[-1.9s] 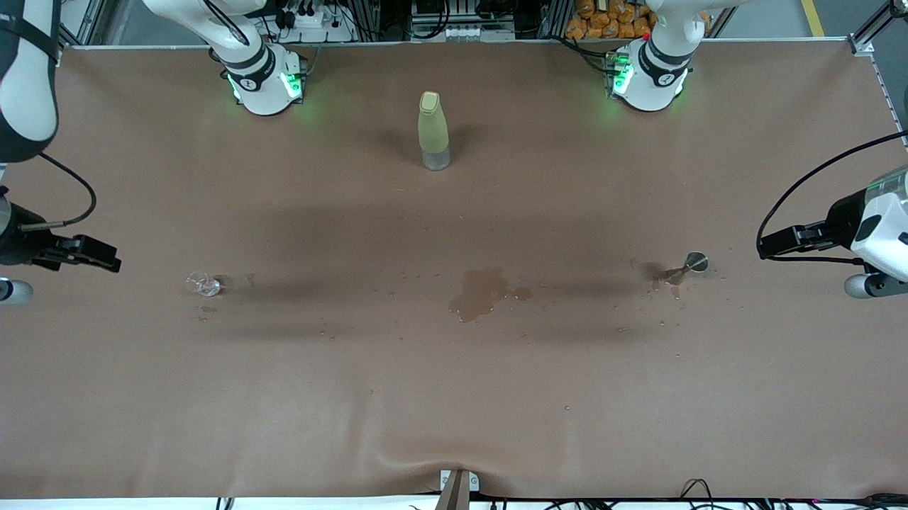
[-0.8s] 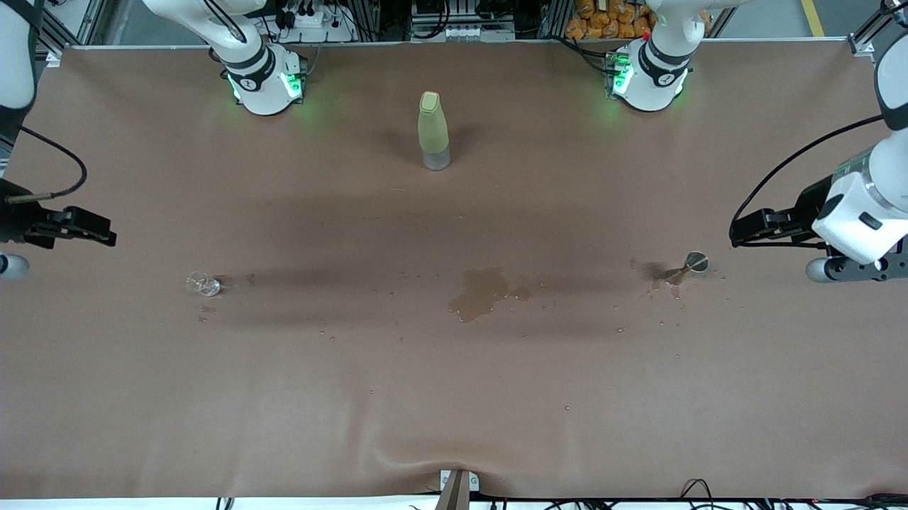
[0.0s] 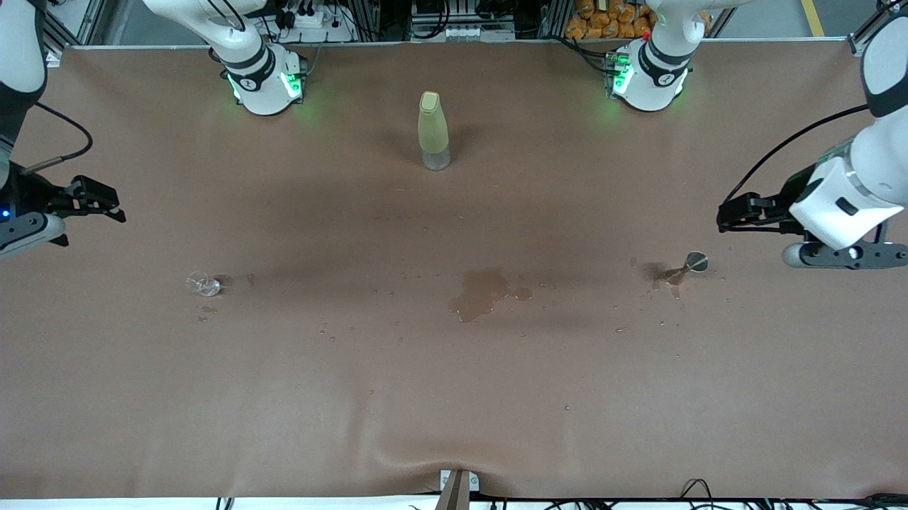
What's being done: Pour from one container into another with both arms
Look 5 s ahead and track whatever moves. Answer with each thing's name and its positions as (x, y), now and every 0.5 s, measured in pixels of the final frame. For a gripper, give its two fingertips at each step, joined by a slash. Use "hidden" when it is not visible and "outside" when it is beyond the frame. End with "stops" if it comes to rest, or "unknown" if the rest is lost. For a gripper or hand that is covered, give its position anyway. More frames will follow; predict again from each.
small clear glass beaker: (204, 285) (204, 285) (204, 285) (204, 285) (204, 285) (204, 285) (204, 285) (201, 286) (192, 288) (210, 295) (263, 282)
robot's left gripper: (721, 227)/(777, 228) (702, 222)/(758, 227) (714, 222)/(760, 249) (728, 225)/(750, 271) (737, 238)/(735, 285) (739, 240)/(735, 281) (713, 247)/(711, 284) (689, 249)/(688, 285) (684, 254)/(684, 284) (683, 257)/(683, 285) (679, 262)/(679, 281)
robot's right gripper: (68, 242)/(121, 219) (73, 272)/(102, 232) (117, 283)/(129, 240) (160, 288)/(169, 249) (184, 292)/(194, 257) (197, 302)/(208, 266) (204, 298)/(212, 272) (202, 292)/(208, 273) (188, 297)/(193, 276) (213, 309)/(217, 285) (274, 296)/(278, 272)

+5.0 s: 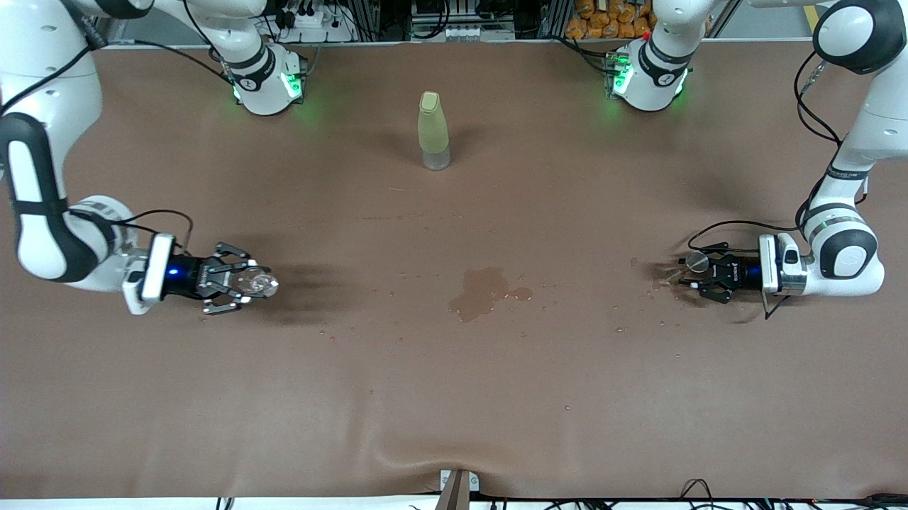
small clear glass beaker: (258, 283) (320, 269) (342, 261) (405, 241) (451, 222) (424, 244) (418, 245) (425, 243) (430, 250) (437, 258) (443, 257)
metal jigger: (687, 269) (686, 273) (677, 278) (615, 296) (564, 306) (500, 303) (464, 297) (449, 296) stops
robot's left gripper: (679, 262)/(679, 282) (677, 269)/(677, 277) (670, 276)/(670, 284) (607, 294)/(606, 303) (555, 303)/(555, 313) (492, 302)/(492, 311) (452, 294)/(453, 302) (443, 296)/(443, 304) stops
robot's right gripper: (269, 296)/(273, 272) (332, 280)/(336, 257) (351, 275)/(355, 251) (413, 257)/(420, 232) (467, 234)/(476, 210) (434, 261)/(443, 236) (434, 256)/(439, 231) (437, 256)/(441, 232) (442, 263)/(446, 240) (447, 272)/(451, 249) (456, 265)/(459, 245)

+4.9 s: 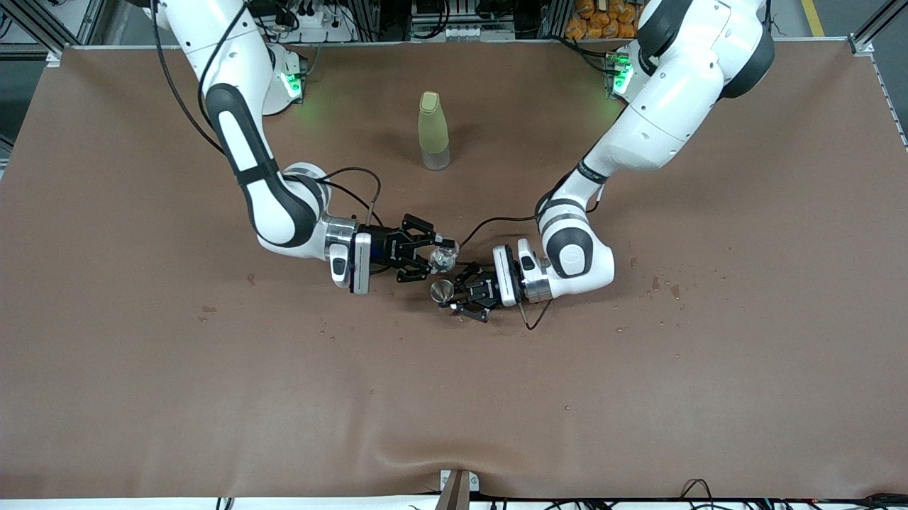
small clear glass beaker: (443, 256) (444, 257) (446, 261) (450, 265) (450, 266) (451, 269) (449, 272) (433, 274) (416, 276) (325, 283) (223, 290)
metal jigger: (444, 296) (444, 297) (445, 298) (445, 299) (445, 299) (445, 299) (446, 299) (448, 301) (450, 303) (509, 297) (575, 290)
robot's left gripper: (437, 296)/(438, 305) (438, 297)/(439, 305) (439, 299)/(441, 307) (439, 299)/(441, 308) (440, 299)/(441, 308) (440, 300)/(441, 308) (440, 300)/(441, 308) (440, 300)/(441, 308) (442, 302)/(444, 311) (481, 313)/(483, 322) (565, 289)/(565, 297)
robot's right gripper: (454, 267)/(457, 246) (457, 262)/(460, 246) (458, 271)/(460, 257) (461, 273)/(464, 260) (460, 274)/(462, 265) (460, 277)/(460, 270) (460, 277)/(459, 275) (462, 279)/(458, 278) (439, 282)/(436, 274) (312, 301)/(309, 284) (235, 302)/(236, 280)

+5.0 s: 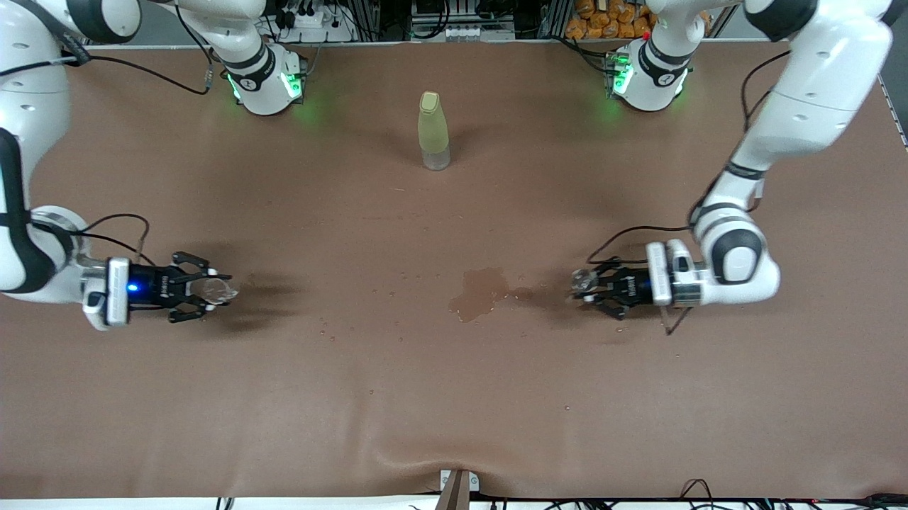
small clear glass beaker: (216, 290) (179, 283) (190, 278) (197, 275) (203, 278) stops
metal jigger: (580, 289) (672, 274) stops
robot's left gripper: (573, 286)/(574, 295) (666, 272)/(667, 281) (671, 268)/(672, 276) (670, 263)/(672, 275) (671, 259)/(673, 277) (690, 258)/(692, 278) (737, 262)/(738, 285) (774, 246)/(779, 295) (788, 242)/(810, 293) (775, 239)/(818, 281) (763, 246)/(816, 267)
robot's right gripper: (229, 302)/(231, 280) (184, 295)/(189, 274) (196, 288)/(200, 268) (200, 286)/(205, 267) (206, 288)/(210, 268) (200, 292)/(206, 256) (168, 298)/(172, 257) (107, 311)/(119, 262) (120, 302)/(141, 261) (85, 257)/(124, 228) (8, 208)/(67, 199)

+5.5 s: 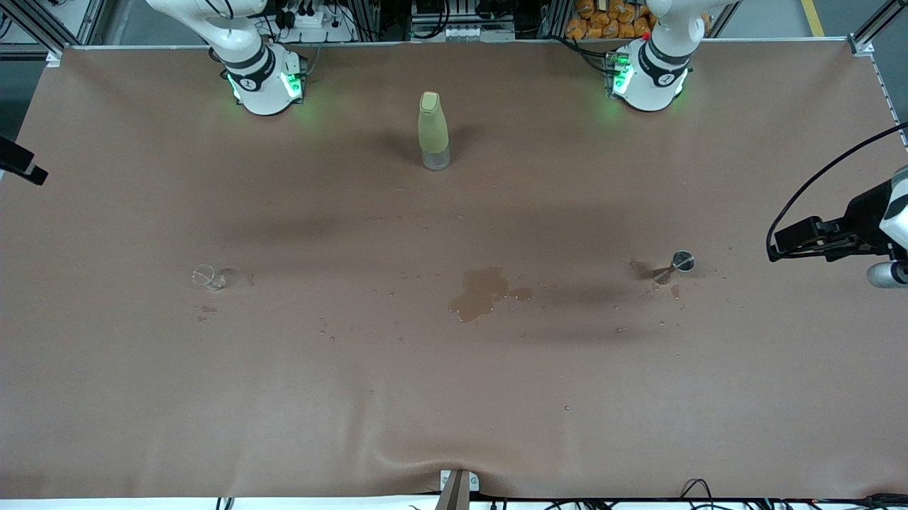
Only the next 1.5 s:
robot's left gripper: (772, 257)/(823, 257) (765, 250)/(820, 255) (760, 235)/(816, 241) (752, 235)/(808, 235)

